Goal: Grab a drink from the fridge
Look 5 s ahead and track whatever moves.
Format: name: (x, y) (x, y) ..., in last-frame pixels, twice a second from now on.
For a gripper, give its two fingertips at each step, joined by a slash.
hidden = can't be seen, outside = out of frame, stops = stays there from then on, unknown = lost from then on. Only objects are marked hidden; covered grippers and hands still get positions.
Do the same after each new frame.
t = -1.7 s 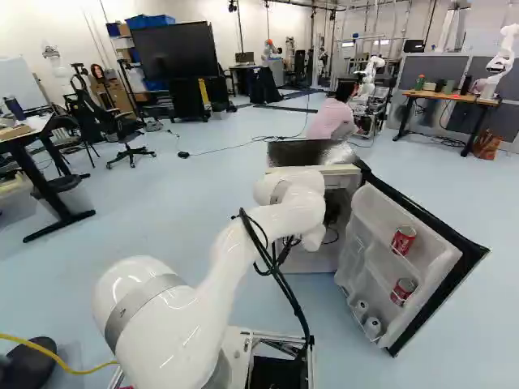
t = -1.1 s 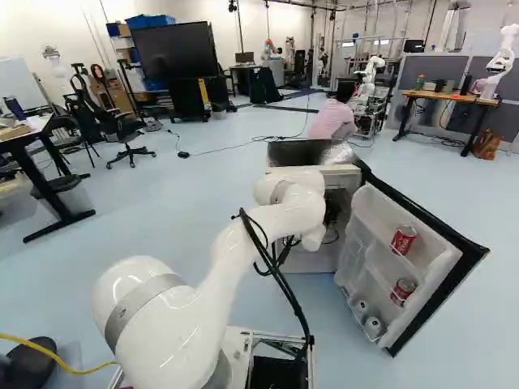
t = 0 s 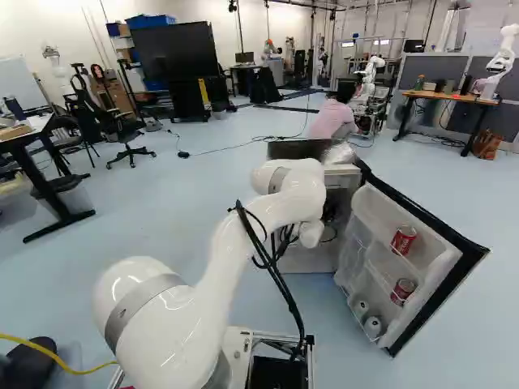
red soda can: hidden hidden (323, 209) (318, 212) (312, 213) (307, 214) (301, 214) (296, 211) (294, 207) (292, 202) (291, 196)
robot gripper: (321, 205)/(332, 207) (319, 207)/(330, 209) (317, 209)/(328, 211) (312, 211)/(324, 213) (307, 213)/(319, 215) (301, 214)/(314, 216) (295, 214)/(309, 215) (289, 211)/(303, 213) (287, 207)/(302, 208) (285, 202)/(300, 204) (283, 196)/(299, 197)

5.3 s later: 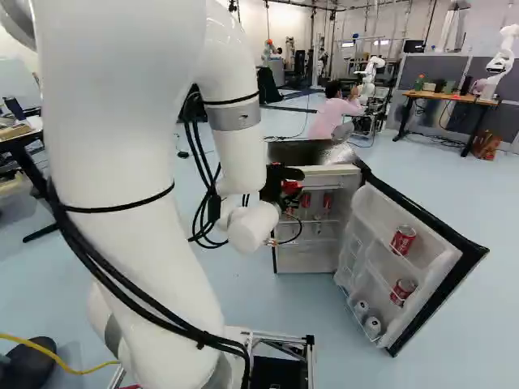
red soda can: (290, 191) (289, 181) (290, 172) (290, 163) (291, 155) stops
robot gripper: (283, 191)/(299, 193) (282, 181)/(299, 182) (282, 172)/(300, 173) (282, 162)/(300, 164) (284, 155)/(300, 156) (285, 153)/(301, 154) (286, 152)/(302, 152) (286, 152)/(302, 152) (283, 152)/(306, 153) (279, 152)/(313, 153) (282, 148)/(317, 149)

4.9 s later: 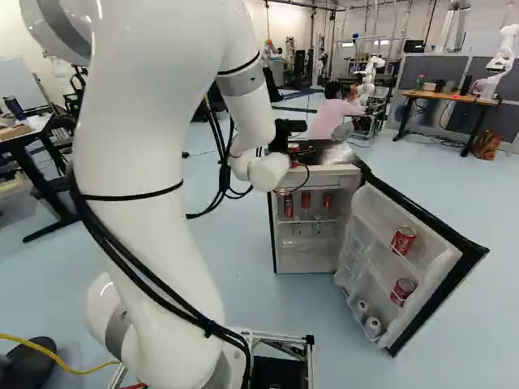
robot gripper: (279, 149)/(315, 150) (293, 145)/(328, 148) (308, 141)/(341, 145) (325, 138)/(357, 145) (352, 141)/(378, 153) (376, 142)/(398, 158) (400, 136)/(418, 153) (421, 135)/(438, 154) (441, 141)/(456, 161) (455, 153)/(468, 175) (468, 165)/(481, 189)

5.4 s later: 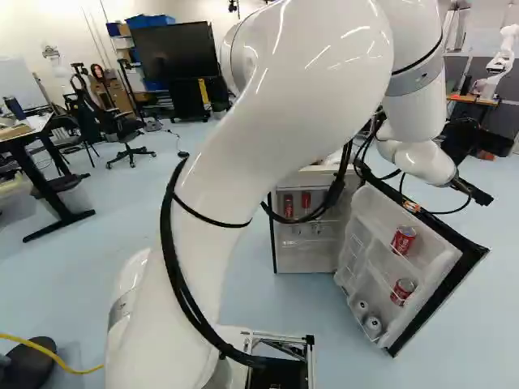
black mini fridge door: (403, 261) (403, 261) (403, 261) (402, 261) (396, 263) (387, 264) (381, 265) (375, 265) (371, 265) stops
robot gripper: (479, 174)/(491, 200) (473, 187)/(484, 213) (467, 196)/(476, 221) (461, 202)/(470, 226) (458, 206)/(467, 230) (458, 206)/(468, 230) (463, 203)/(473, 228) (468, 200)/(479, 226) (473, 199)/(485, 225) (481, 199)/(492, 226) (478, 207)/(489, 235)

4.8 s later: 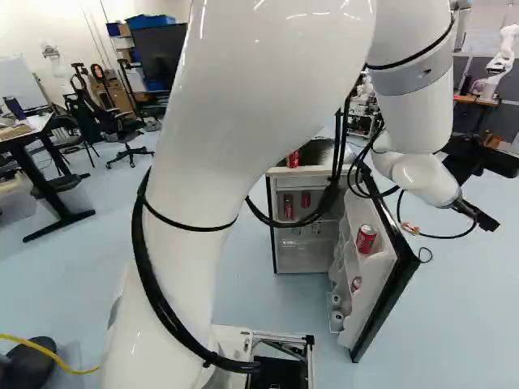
black mini fridge door: (371, 265) (365, 265) (360, 264) (338, 261) (324, 255) (320, 247) (319, 240) (318, 234) (317, 228) stops
robot gripper: (485, 199)/(496, 227) (468, 218)/(478, 247) (452, 238)/(459, 267) (434, 245)/(441, 273) (417, 246)/(424, 274) (401, 246)/(409, 274) (383, 242)/(395, 269) (364, 236)/(382, 259) (345, 229)/(369, 250) (319, 223)/(347, 240) (300, 217)/(331, 232)

